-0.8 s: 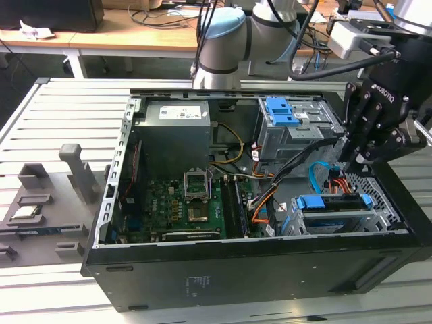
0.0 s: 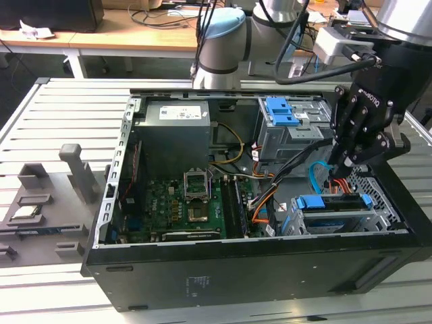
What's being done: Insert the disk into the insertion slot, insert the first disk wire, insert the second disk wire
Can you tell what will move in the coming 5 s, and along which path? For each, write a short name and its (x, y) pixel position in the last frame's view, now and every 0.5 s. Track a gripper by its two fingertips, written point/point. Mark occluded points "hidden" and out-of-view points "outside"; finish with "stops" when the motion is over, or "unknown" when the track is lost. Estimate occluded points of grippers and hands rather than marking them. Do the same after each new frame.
blue SATA cable with black connector: (323, 174) (323, 175) (323, 175) (323, 176) (323, 177) (323, 178) (323, 180) (324, 180) stops
black Robotiq gripper: (332, 175)/(337, 178) (330, 176)/(336, 180) (328, 178)/(334, 181) (326, 179)/(332, 182) (328, 182)/(333, 185) (327, 186)/(333, 189) (326, 189)/(331, 192) (328, 192)/(334, 195) (330, 194)/(336, 197) stops

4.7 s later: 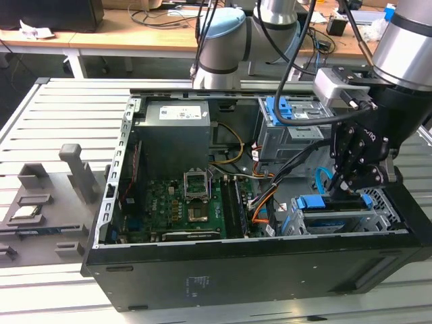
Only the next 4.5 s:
black Robotiq gripper: (332, 196)/(337, 199) (332, 197)/(337, 200) (332, 198)/(337, 201) (333, 196)/(339, 199) (335, 193)/(341, 196) (337, 190)/(343, 194) (337, 192)/(343, 196) (340, 184)/(346, 189) (345, 174)/(352, 178) (353, 163)/(360, 166)

